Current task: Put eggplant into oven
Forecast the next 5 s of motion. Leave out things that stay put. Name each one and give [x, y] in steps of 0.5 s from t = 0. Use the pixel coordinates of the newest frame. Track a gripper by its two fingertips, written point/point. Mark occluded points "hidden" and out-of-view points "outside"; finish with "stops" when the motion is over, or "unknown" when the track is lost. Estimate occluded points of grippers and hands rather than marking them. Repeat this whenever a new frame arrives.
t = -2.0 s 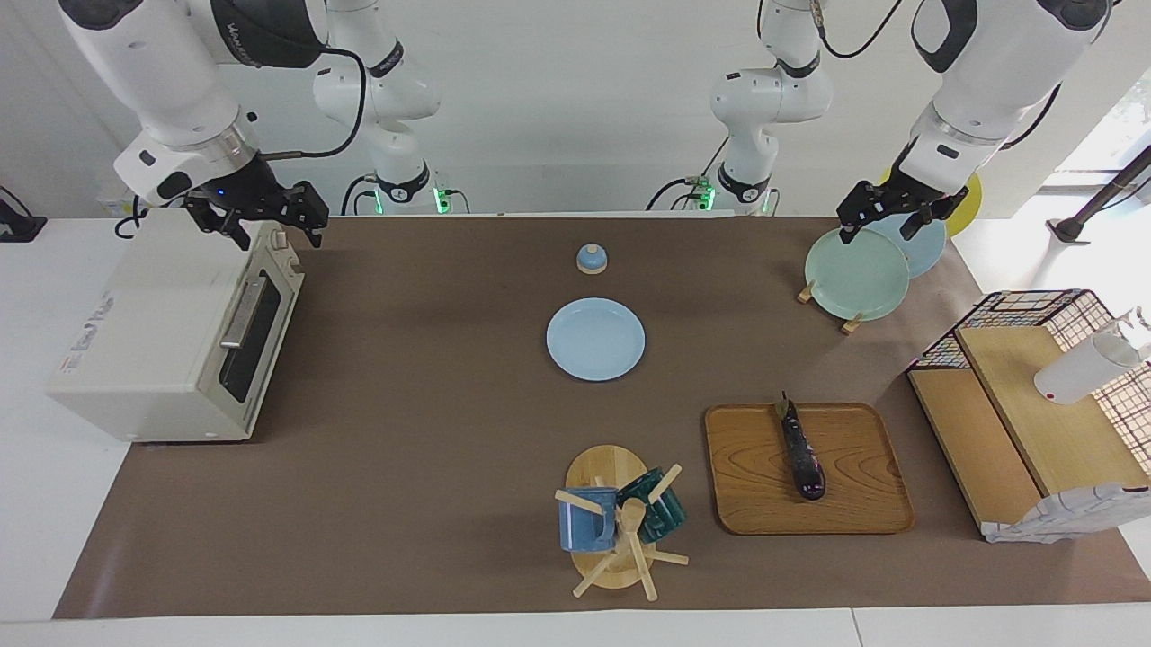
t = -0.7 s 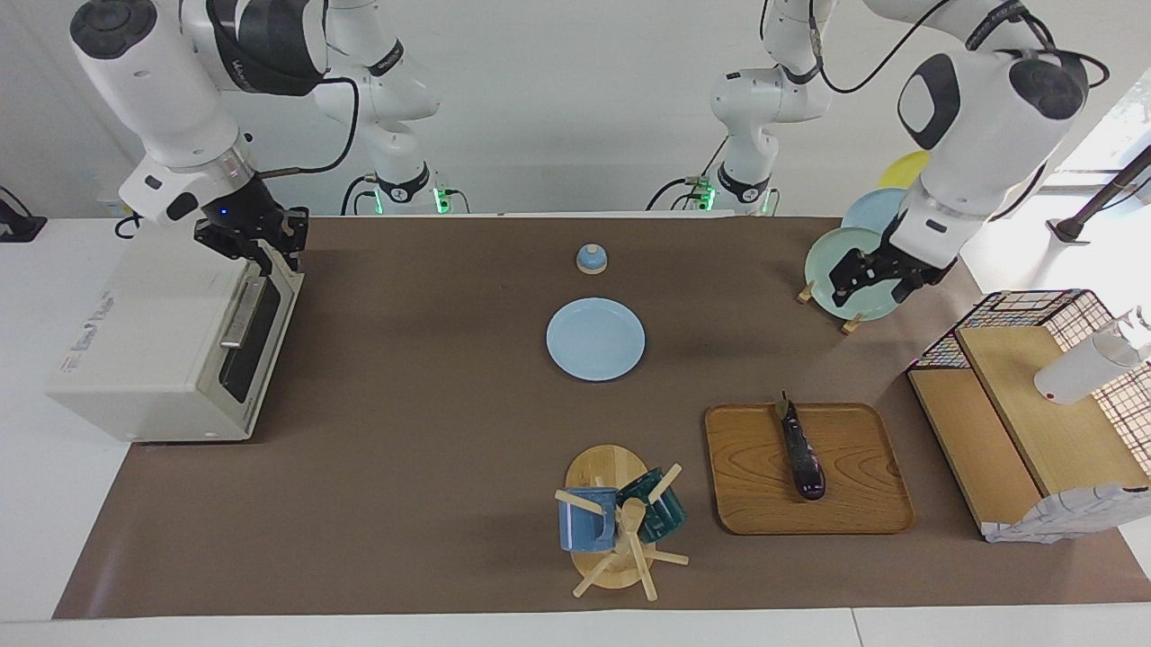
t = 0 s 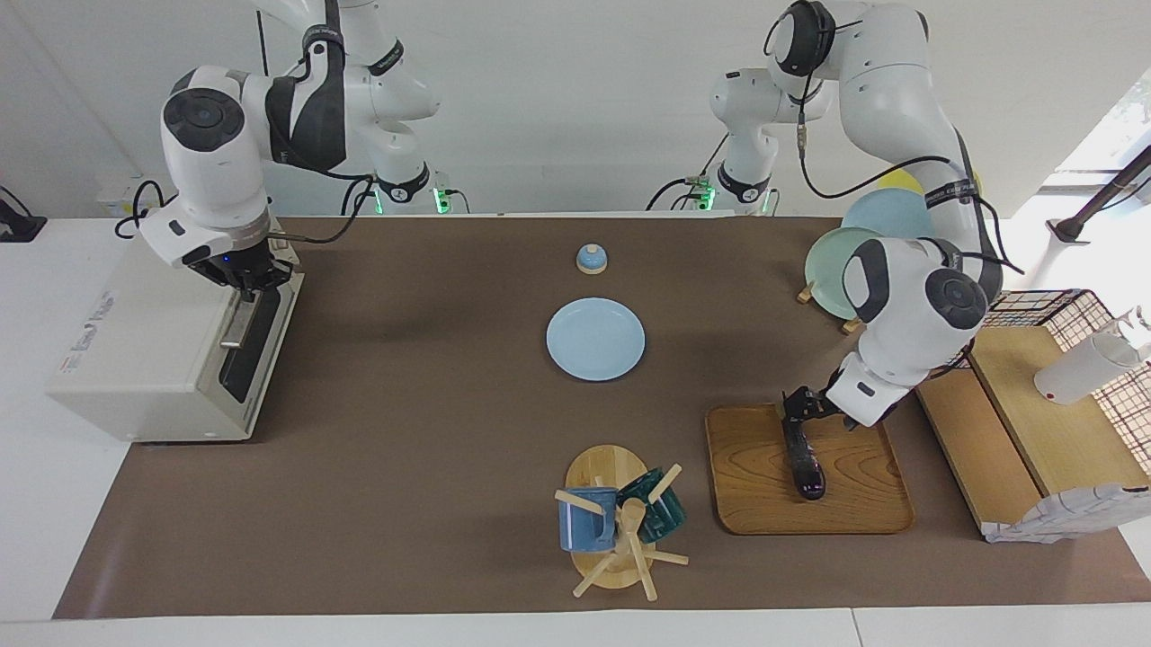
dark purple eggplant: [802, 453] [802, 453] [802, 453] [812, 448] [766, 368] [665, 324] [618, 327] [609, 331] stops
oven door with glass window: [254, 336] [254, 336] [254, 336] [265, 340] [289, 350] [305, 359] stops
robot's left gripper: [798, 426]/[849, 426] [779, 449]/[829, 452] [777, 449]/[824, 452] [804, 445]/[823, 446] [766, 351]/[786, 351] [640, 323]/[659, 323] [606, 326]/[623, 327] [595, 331]/[612, 331] [594, 334]/[622, 334] [651, 330]/[699, 328] [798, 300]/[852, 302]
robot's right gripper: [245, 295]/[246, 295] [240, 305]/[240, 305] [243, 308]/[243, 308] [285, 317]/[286, 317] [340, 343]/[340, 343] [356, 356]/[356, 356] [362, 361]/[363, 361] [390, 349]/[391, 349] [405, 336]/[436, 338] [440, 324]/[489, 323] [582, 300]/[634, 299]

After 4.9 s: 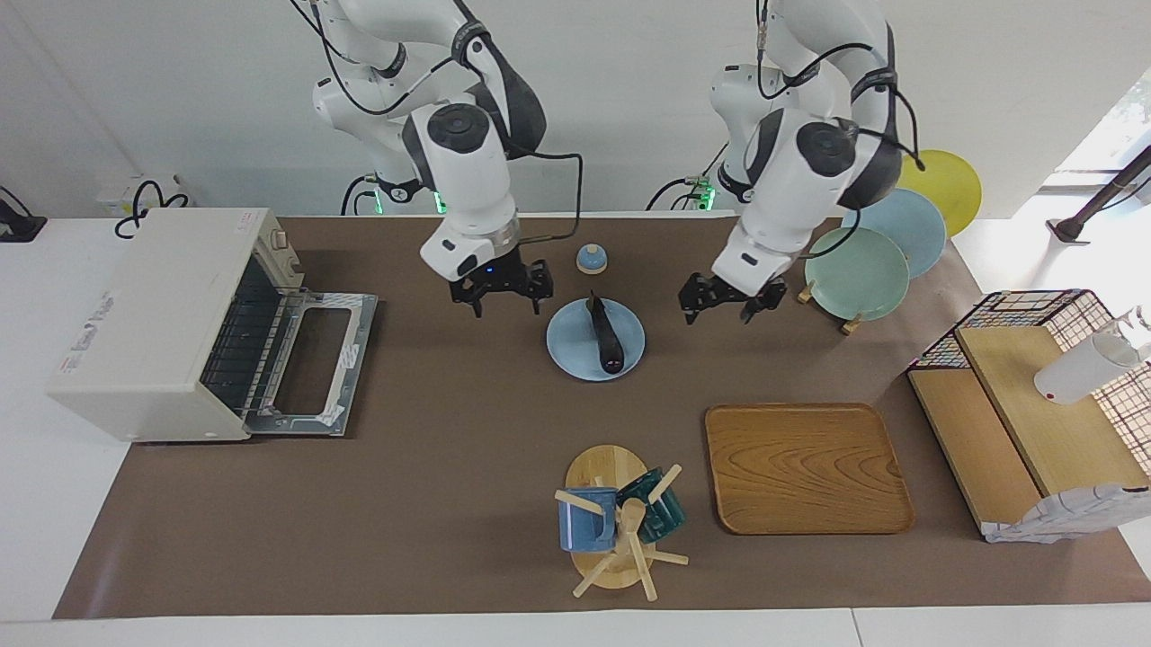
dark purple eggplant: [606, 338] [606, 338] [606, 338] [606, 338] [606, 338] [552, 336] [435, 341] [299, 334] [237, 341] stops
light blue plate: [595, 338] [595, 338] [595, 338] [595, 338] [595, 338] [554, 333] [438, 336] [304, 331] [243, 341] stops
robot's left gripper: [779, 305]/[831, 307] [823, 263]/[877, 264] [831, 239]/[888, 240] [833, 244]/[890, 244] [839, 250]/[897, 250] [843, 252]/[901, 252] [847, 247]/[905, 246] stops
robot's right gripper: [558, 300]/[611, 298] [637, 330]/[676, 329] [633, 337]/[663, 336] [629, 336]/[653, 336] [633, 337]/[637, 337] [604, 328]/[606, 328] [482, 335]/[483, 335] [342, 321]/[343, 321] [287, 329]/[289, 329] [296, 330]/[297, 330] [287, 331]/[307, 330]

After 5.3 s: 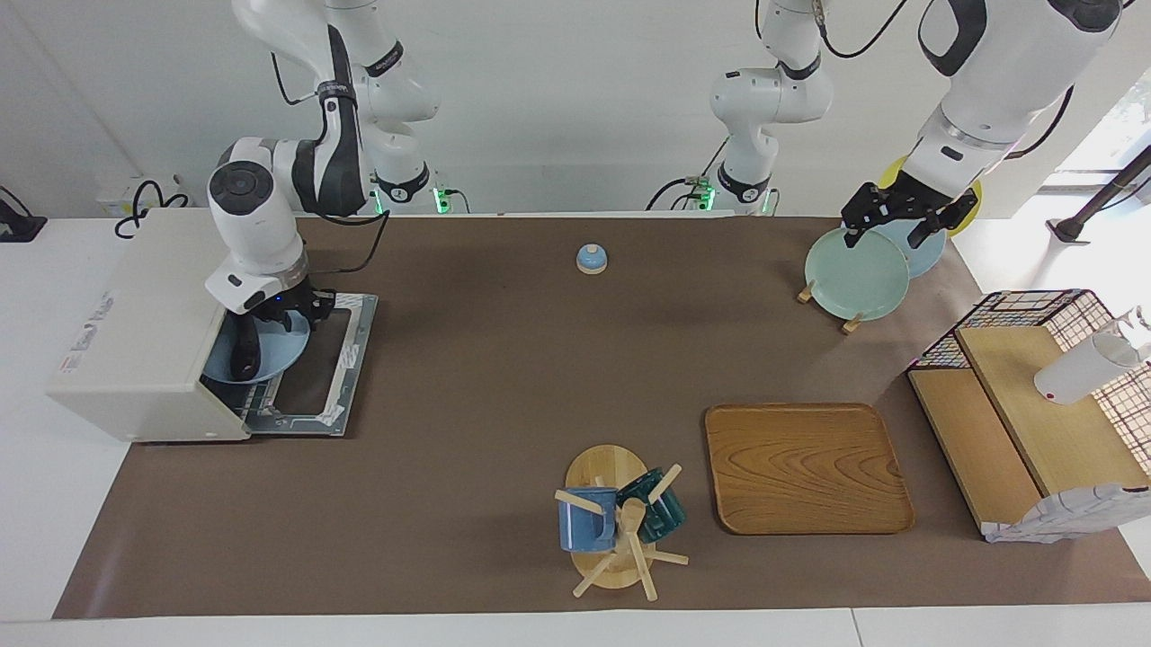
dark purple eggplant: [245, 340] [245, 340] [245, 340] [245, 340] [240, 339] [222, 336] hidden hidden hidden hidden hidden
light blue plate: [254, 338] [254, 338] [254, 338] [254, 338] [250, 337] [231, 331] [218, 331] stops
oven door with glass window: [313, 363] [313, 363] [313, 363] [313, 363] [309, 361] [291, 349] [268, 340] [254, 336] stops
robot's right gripper: [287, 321]/[310, 321] [363, 343]/[364, 343] [373, 357]/[374, 357] [368, 356]/[368, 356] [366, 355]/[366, 355] [320, 325]/[321, 325] [256, 305]/[256, 305] [250, 277]/[252, 277] [279, 263]/[297, 261] [258, 256]/[321, 251] [258, 252]/[322, 247]

